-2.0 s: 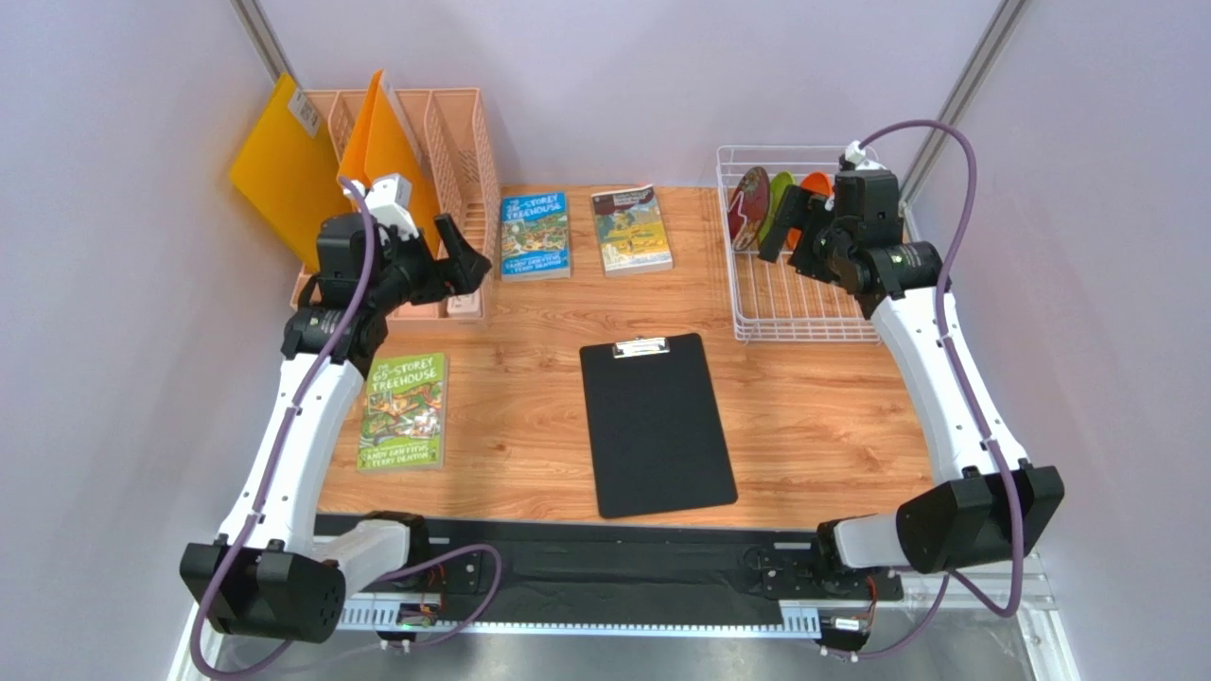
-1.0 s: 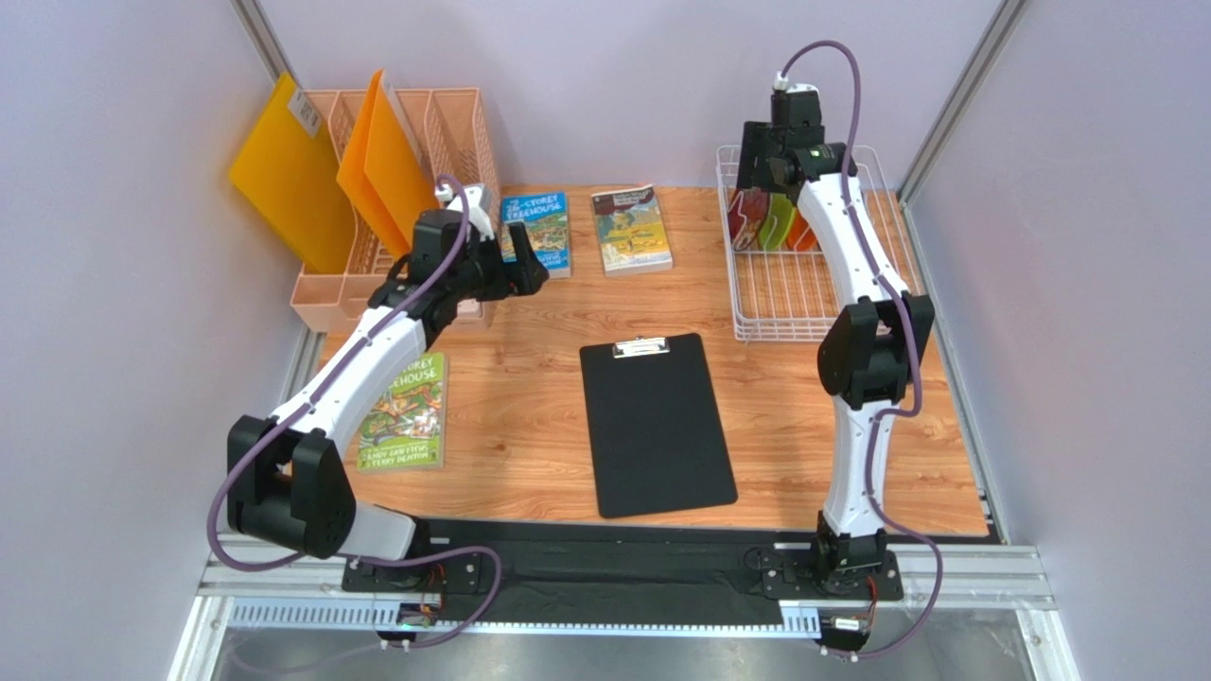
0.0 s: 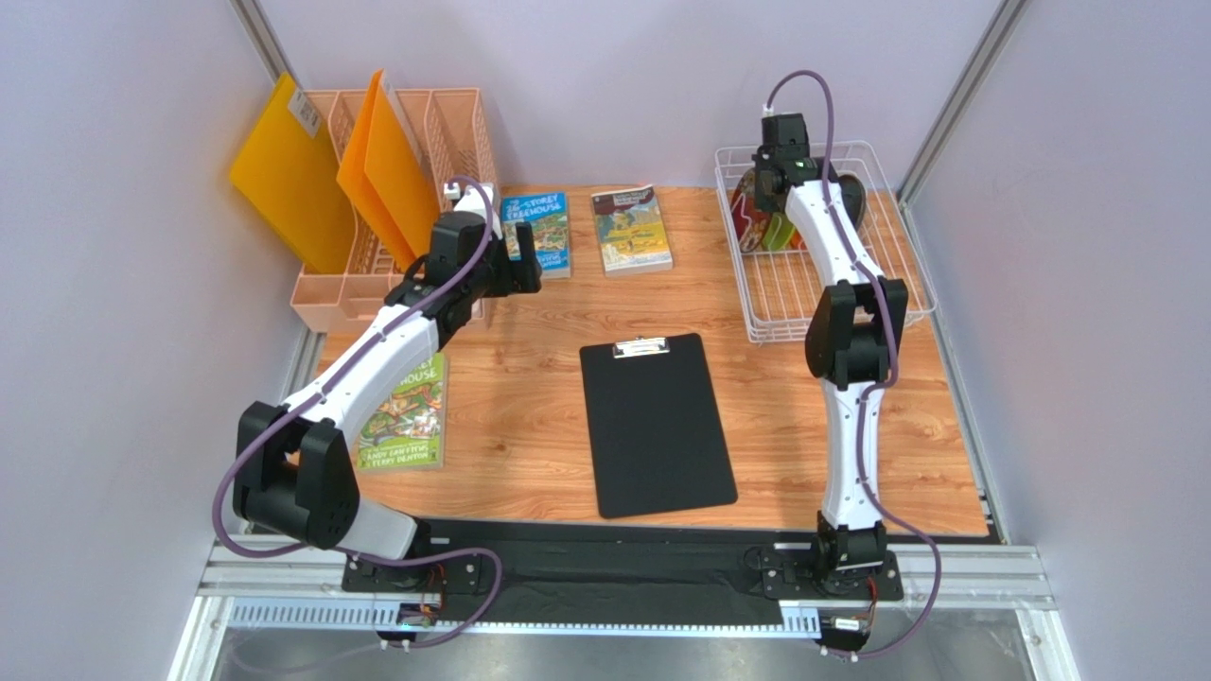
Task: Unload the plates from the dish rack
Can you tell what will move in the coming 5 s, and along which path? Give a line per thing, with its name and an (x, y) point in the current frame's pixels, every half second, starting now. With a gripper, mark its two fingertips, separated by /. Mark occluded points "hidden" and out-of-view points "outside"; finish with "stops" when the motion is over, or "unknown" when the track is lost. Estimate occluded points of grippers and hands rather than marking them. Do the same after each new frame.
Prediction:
red floral plate: (751, 210) (746, 206) (738, 184) (738, 204) (654, 301) (613, 308) (606, 314) (557, 364) (526, 386) (523, 386) (526, 395)
robot's left gripper: (489, 271)/(539, 268) (482, 274)/(532, 271) (482, 277)/(532, 273) (521, 278)/(564, 276) (554, 327)/(584, 319) (566, 316)/(582, 311) (573, 312)/(573, 312) (529, 360)/(529, 360) (496, 388)/(496, 388) (489, 391)/(494, 389) (481, 417)/(497, 409)
robot's right gripper: (773, 206)/(774, 206) (760, 204)/(760, 203) (781, 176)/(782, 176) (770, 208)/(771, 208) (686, 305)/(687, 305) (647, 309)/(647, 309) (638, 314)/(640, 314) (629, 309)/(650, 315) (675, 297)/(700, 305) (708, 267)/(738, 275) (731, 260)/(764, 268)

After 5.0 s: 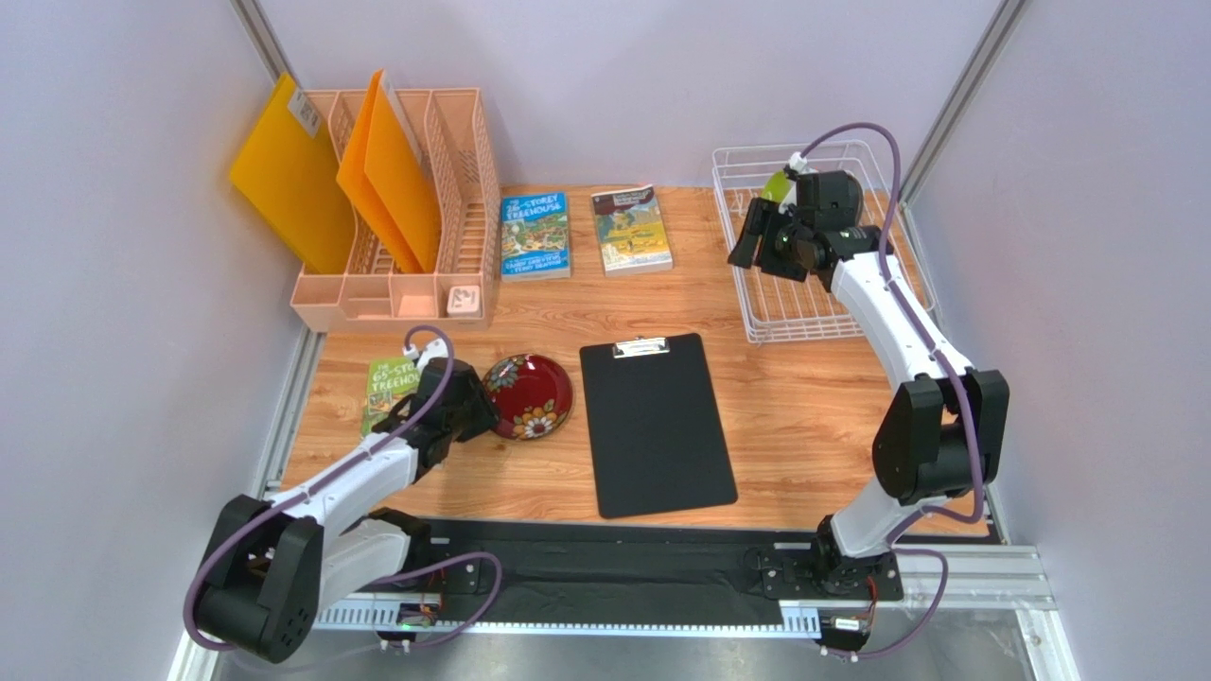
lime green plate: (780, 210) (780, 210) (780, 210) (777, 209) (774, 206) (756, 179) (649, 304) (603, 330) (605, 324) (586, 343) (578, 353)
robot's left gripper: (481, 417)/(497, 409) (472, 378)/(517, 365) (496, 347)/(540, 344) (502, 351)/(546, 351) (492, 355)/(538, 355) (494, 351)/(538, 351) (516, 339)/(552, 339) (526, 344)/(559, 344) (510, 339)/(544, 339) (533, 346)/(560, 344) (546, 344)/(546, 344)
robot's right gripper: (731, 260)/(764, 268) (777, 185)/(814, 192) (785, 202)/(810, 202) (800, 206)/(801, 206) (801, 198)/(802, 198) (805, 179)/(806, 179) (690, 299)/(691, 299) (638, 326)/(639, 326) (649, 318)/(649, 318) (627, 336)/(628, 336) (610, 343)/(625, 344)

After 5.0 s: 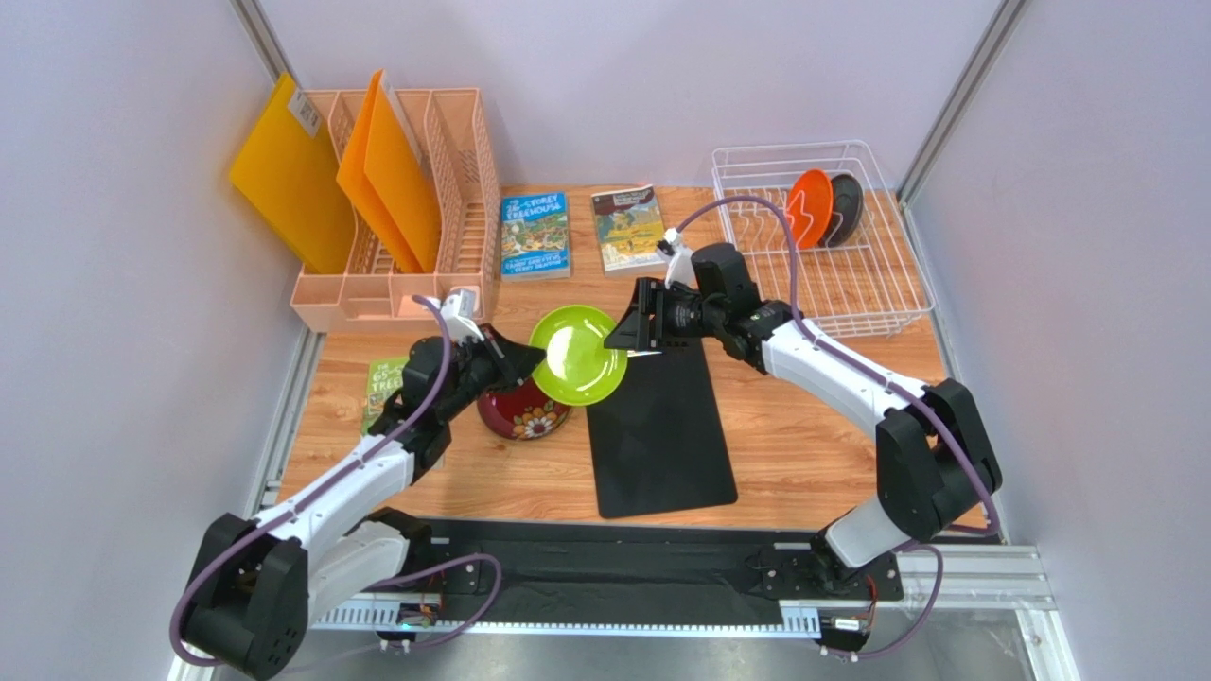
lime green plate: (577, 354) (523, 386) stops
orange plate: (810, 208) (810, 208) (810, 208) hidden (806, 208) (808, 208) (806, 206) (788, 218) (786, 209) (671, 287) (609, 349)
dark blue-gray plate: (844, 210) (844, 210) (844, 210) (844, 210) (844, 210) (844, 210) (840, 208) (810, 229) stops
white wire dish rack: (821, 242) (821, 242) (821, 242) (821, 242) (821, 242) (821, 242) (819, 240) (794, 267) stops
robot's left gripper: (542, 350)/(542, 350) (488, 386)/(488, 386) (479, 405)/(496, 396) (468, 404)/(504, 389) (523, 351)/(562, 356) (533, 357)/(571, 363) (536, 357)/(573, 362) (527, 360)/(567, 363) (521, 358)/(562, 361) (529, 347)/(565, 349) (535, 352)/(567, 353)
robot's right gripper: (605, 343)/(627, 345) (645, 329)/(674, 331) (685, 297)/(720, 298) (762, 241)/(803, 249) (799, 186)/(839, 192) (833, 210)/(848, 212) (829, 209)/(830, 209) (816, 212)/(816, 212) (835, 206)/(836, 206) (702, 300)/(702, 300) (639, 348)/(640, 347)

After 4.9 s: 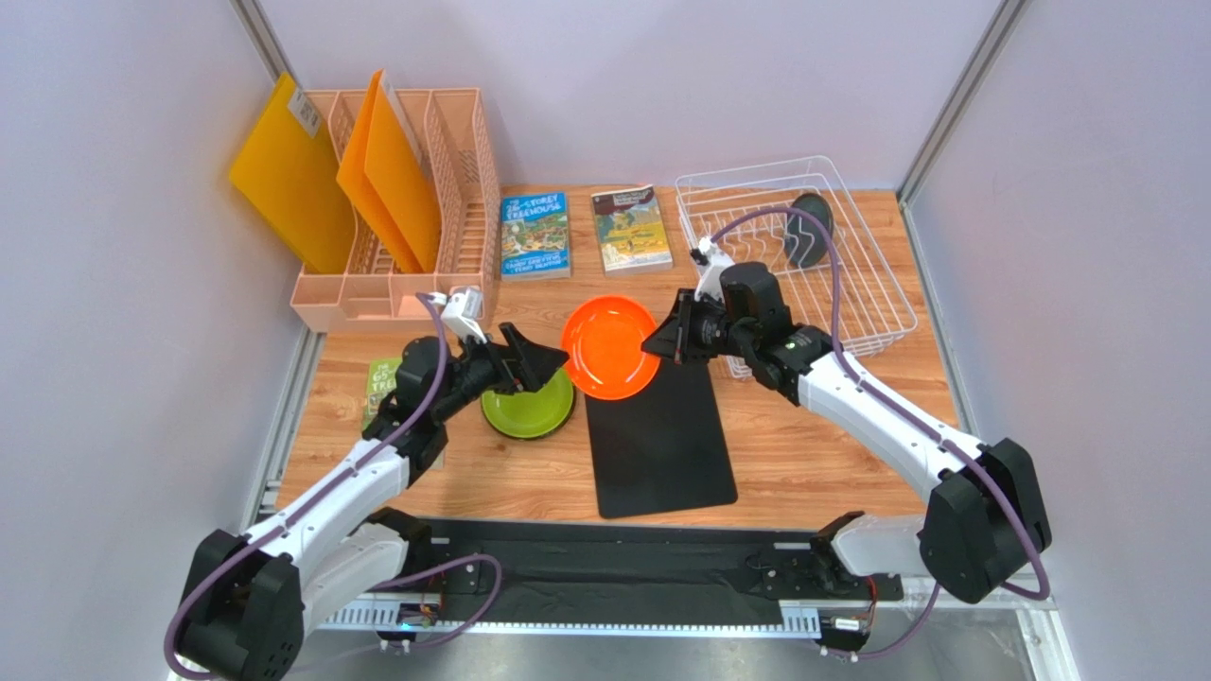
orange plate: (611, 348) (591, 352) (561, 357) (525, 389) stops
dark blue-gray plate: (808, 229) (808, 229) (808, 229) (808, 229) (808, 229) (808, 229) (808, 229) (808, 229) (801, 225) (825, 201) (763, 223)
robot's left gripper: (534, 352)/(566, 352) (556, 349)/(556, 349) (523, 357)/(523, 357) (490, 391)/(490, 391) (477, 407)/(506, 396) (500, 366)/(534, 362) (533, 359)/(564, 362) stops
robot's right gripper: (646, 346)/(647, 346) (624, 354)/(625, 354) (616, 350)/(642, 350) (678, 322)/(709, 323) (718, 298)/(753, 301) (798, 227)/(838, 237) (815, 205)/(848, 211) (821, 221)/(832, 222) (821, 221)/(824, 221) (845, 193)/(849, 193) (792, 212)/(797, 212)

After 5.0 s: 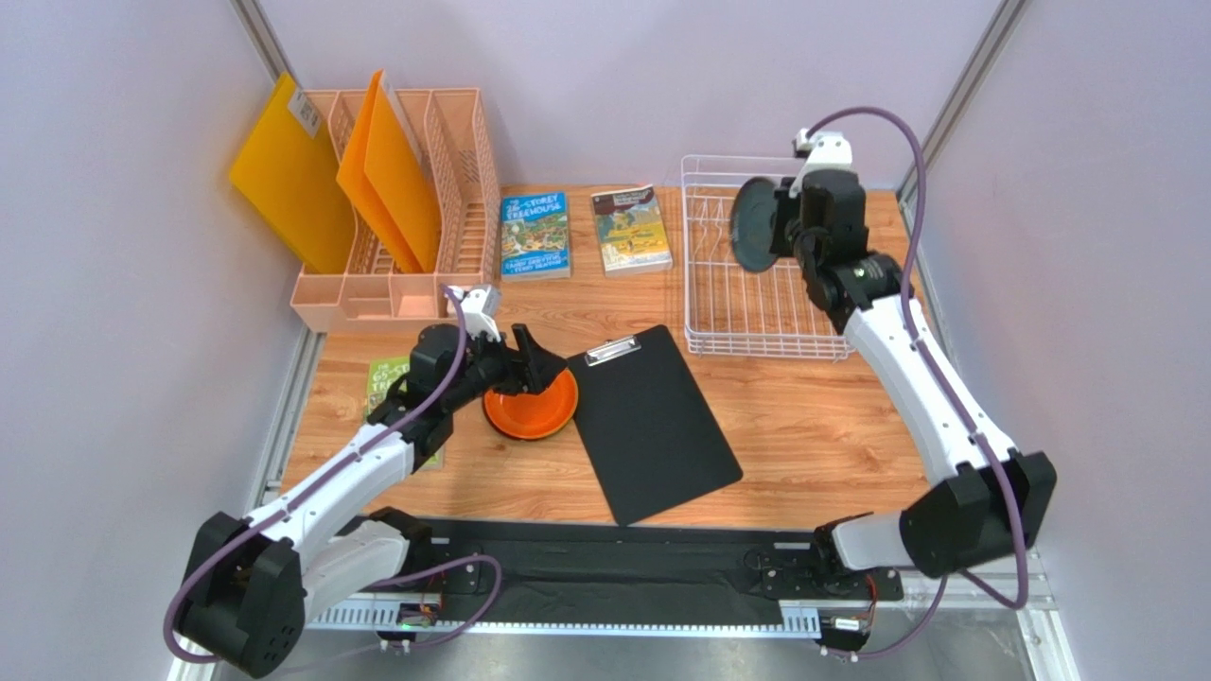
dark blue-gray plate: (757, 225) (674, 319) (622, 350) (606, 363) (594, 366) (589, 370) (575, 367) (566, 374) (575, 369) (541, 397) (540, 391)
robot's left gripper: (533, 358)/(565, 361) (543, 365)/(570, 366) (553, 367)/(580, 366) (557, 359)/(583, 360) (567, 353)/(570, 353) (554, 359)/(562, 358) (546, 345)/(546, 345) (550, 353)/(553, 352) (559, 345)/(562, 344) (524, 376)/(529, 376) (515, 367)/(520, 366)
robot's right gripper: (782, 220)/(786, 220) (696, 313)/(699, 313) (643, 341)/(646, 341) (628, 354)/(631, 353) (613, 356)/(615, 356) (606, 362)/(608, 362) (591, 359)/(593, 360) (580, 363)/(581, 364) (590, 356)/(599, 356) (646, 338)/(674, 335) (653, 341)/(682, 338)

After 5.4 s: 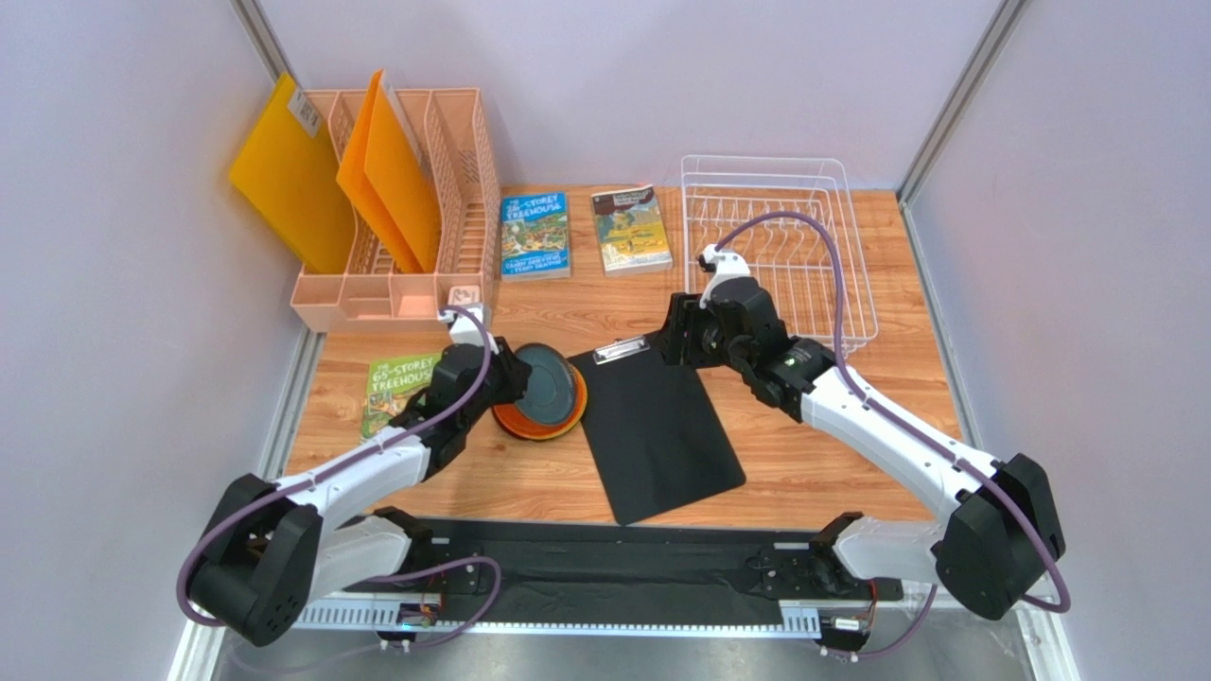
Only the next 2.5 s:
robot's left gripper: (519, 367)/(529, 366) (508, 381)/(527, 379) (495, 385)/(526, 382) (476, 354)/(516, 352) (444, 330)/(488, 329) (431, 347)/(474, 345)
robot's right gripper: (655, 342)/(684, 340) (657, 341)/(687, 339) (663, 341)/(693, 338) (694, 335)/(727, 333) (753, 350)/(808, 353) (780, 361)/(838, 375)

